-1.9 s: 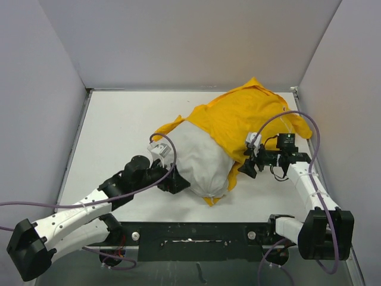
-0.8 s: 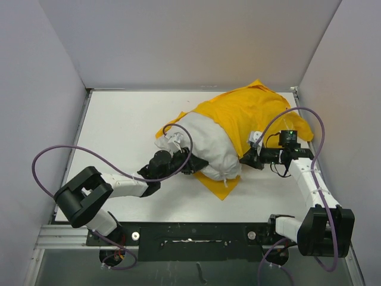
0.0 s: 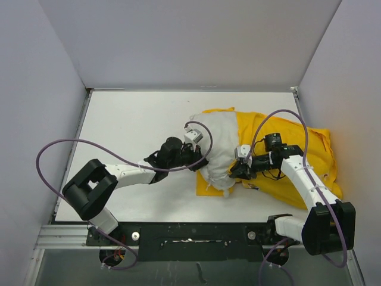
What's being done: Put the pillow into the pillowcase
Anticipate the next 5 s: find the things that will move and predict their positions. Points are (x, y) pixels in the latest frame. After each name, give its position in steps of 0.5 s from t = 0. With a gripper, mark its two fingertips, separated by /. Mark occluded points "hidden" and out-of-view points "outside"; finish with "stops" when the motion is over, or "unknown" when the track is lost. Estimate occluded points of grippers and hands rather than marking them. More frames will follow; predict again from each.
white pillow: (250, 153) (241, 157) (241, 157) (238, 154) (233, 148) (230, 145) (230, 144) (233, 145) (235, 146) (228, 140) (227, 139)
yellow pillowcase: (273, 155) (271, 158) (271, 159) (263, 152) (250, 140) (243, 132) (244, 132) (243, 131) (239, 129) stops
robot's left gripper: (207, 161)/(209, 162) (173, 166)/(187, 172) (185, 144)/(196, 145) (202, 162)/(204, 162) (197, 180)/(203, 184) (172, 167)/(184, 170) (182, 163)/(192, 161) (203, 156)/(205, 157) (197, 160)/(202, 164) (172, 151)/(182, 157) (169, 150)/(181, 159)
robot's right gripper: (229, 176)/(229, 172) (239, 173)/(237, 154) (266, 159)/(271, 141) (247, 146)/(247, 144) (248, 136)/(253, 122) (215, 142)/(217, 124) (214, 130)/(214, 128) (204, 139)/(204, 137) (211, 156)/(211, 146) (239, 159)/(243, 138) (243, 160)/(249, 139)

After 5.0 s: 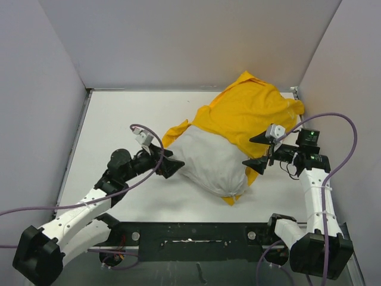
white pillow: (227, 139) (227, 139) (228, 136) (229, 132) (232, 129) (233, 131) (234, 132) (233, 133) (230, 136) (218, 135) (214, 135)
yellow pillowcase: (238, 127) (238, 127) (238, 125) (239, 125) (246, 123) (251, 125) (252, 126) (247, 126) (230, 124) (216, 122) (213, 122)
robot's left gripper: (173, 153)/(184, 162) (210, 182)/(214, 206) (226, 172)/(224, 194) (223, 163)/(223, 165) (217, 155)/(221, 165) (186, 148)/(197, 160) (178, 156)/(187, 152) (193, 144)/(195, 143) (217, 167)/(218, 168) (202, 176)/(207, 184) (163, 161)/(177, 167)
robot's right gripper: (243, 161)/(250, 139) (247, 161)/(253, 146) (249, 156)/(253, 149) (240, 154)/(241, 152) (241, 160)/(242, 156) (240, 153)/(244, 135) (221, 127)/(229, 116) (215, 125)/(215, 124) (203, 137)/(203, 136) (230, 158)/(232, 144) (216, 177)/(206, 152)

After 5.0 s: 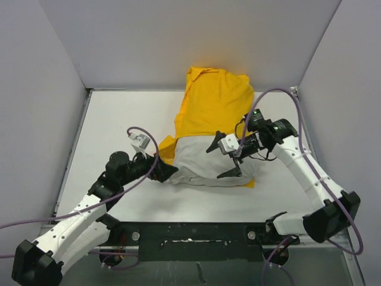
white pillow: (214, 135) (215, 132) (211, 132) (197, 135) (194, 136) (195, 136) (192, 133) (189, 129) (186, 122) (187, 121) (199, 124)
yellow pillowcase: (213, 122) (214, 121) (209, 122) (190, 127) (185, 129) (185, 129) (183, 128) (180, 127) (180, 126) (180, 126) (198, 130)
robot's left gripper: (164, 162)/(178, 168) (153, 160)/(167, 156) (179, 161)/(180, 161) (181, 180)/(182, 180) (169, 181)/(180, 186) (212, 162)/(224, 183) (242, 155)/(238, 177) (227, 147)/(227, 148) (214, 117)/(214, 119) (210, 122)/(211, 124) (200, 132)/(201, 133)
robot's right gripper: (217, 177)/(207, 152) (204, 179)/(195, 161) (204, 142)/(204, 140) (207, 134)/(207, 132) (213, 173)/(209, 151) (252, 139)/(264, 128) (258, 139)/(272, 135) (255, 140)/(268, 136) (233, 149)/(243, 147) (219, 132)/(227, 127) (216, 140)/(216, 140)

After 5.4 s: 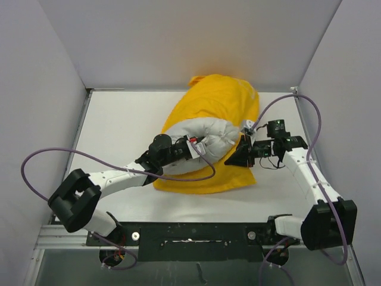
white pillow: (210, 126) (234, 146) (234, 148) (236, 147) (237, 149) (238, 153) (239, 157) (239, 157) (241, 158) (237, 158) (241, 164)
yellow pillowcase: (213, 133) (260, 144) (258, 145) (259, 145) (262, 148) (266, 152) (270, 157) (270, 157) (271, 157) (263, 152) (265, 153)
robot's left gripper: (205, 139)/(205, 140) (195, 154)/(200, 167) (186, 163)/(194, 171) (195, 176)/(206, 177) (207, 168)/(209, 168) (212, 167)/(213, 168) (198, 173)/(206, 183) (176, 153)/(189, 159) (186, 141)/(197, 139) (206, 139)/(207, 140) (217, 156)/(218, 157)
robot's right gripper: (224, 162)/(224, 161) (229, 178)/(229, 170) (235, 164)/(237, 153) (232, 164)/(238, 154) (227, 157)/(227, 156) (220, 167)/(220, 165) (233, 162)/(234, 146) (222, 133)/(230, 123) (225, 127)/(226, 127) (200, 127)/(200, 126) (207, 152)/(207, 151)

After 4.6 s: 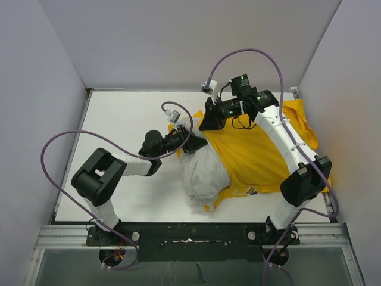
white pillow: (236, 158) (242, 163) (242, 155) (238, 152) (236, 150) (236, 150) (238, 147) (236, 144) (243, 151) (250, 156) (250, 158)
yellow pillowcase: (260, 151) (266, 152) (266, 144) (266, 142) (266, 141) (266, 141) (265, 141) (259, 145) (274, 154) (276, 162) (276, 163)
robot's left gripper: (208, 141)/(209, 142) (223, 153)/(223, 154) (223, 144)/(226, 147) (190, 151)/(199, 152) (175, 159)/(185, 163) (193, 181)/(205, 187) (213, 168)/(214, 169) (214, 153)/(215, 155) (208, 152)/(209, 153) (216, 162)/(217, 163) (216, 164)/(217, 166)
robot's right gripper: (199, 129)/(199, 128) (203, 145)/(203, 144) (207, 151)/(207, 150) (214, 155)/(215, 137) (230, 182)/(230, 162) (237, 169)/(241, 161) (231, 159)/(231, 157) (204, 150)/(204, 149) (218, 183)/(217, 182) (236, 162)/(237, 146) (270, 161)/(273, 152)

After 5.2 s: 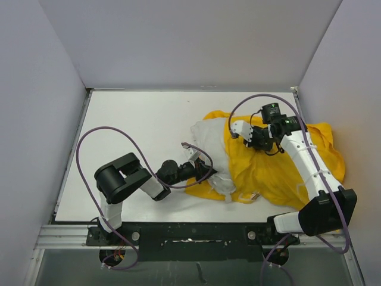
white pillow: (249, 158) (239, 148) (229, 139) (226, 135) (231, 137) (232, 140) (232, 141) (233, 141) (234, 140) (237, 138) (239, 137)
yellow pillowcase: (275, 163) (258, 147) (240, 132) (233, 126) (236, 126) (237, 127) (237, 127) (237, 127) (238, 127) (240, 126) (242, 125)
robot's left gripper: (218, 168)/(219, 169) (218, 172)/(221, 177) (197, 172)/(206, 186) (184, 163)/(195, 163) (206, 151)/(209, 152) (201, 167)/(209, 175) (181, 168)/(191, 171) (189, 172)/(198, 170) (196, 163)/(201, 163) (202, 152)/(205, 154) (203, 153)/(206, 155)
robot's right gripper: (256, 147)/(257, 145) (239, 137)/(245, 116) (230, 142)/(236, 120) (220, 141)/(224, 132) (221, 139)/(221, 138) (244, 153)/(245, 149) (215, 137)/(216, 119) (205, 138)/(207, 125) (209, 132)/(209, 131) (204, 138)/(207, 126) (215, 132)/(215, 130)

